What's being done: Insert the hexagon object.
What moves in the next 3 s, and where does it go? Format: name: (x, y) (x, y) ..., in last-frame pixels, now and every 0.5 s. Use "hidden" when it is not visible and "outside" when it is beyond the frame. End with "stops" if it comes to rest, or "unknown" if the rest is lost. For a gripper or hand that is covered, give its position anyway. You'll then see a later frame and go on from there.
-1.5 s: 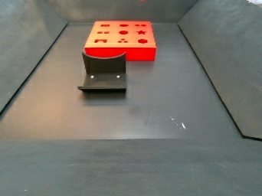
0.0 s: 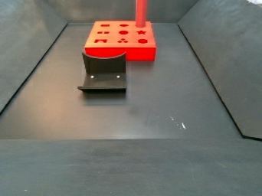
red hexagonal peg: (141, 12) (142, 17) (140, 19) (143, 20) (145, 21) (142, 21) (142, 22)

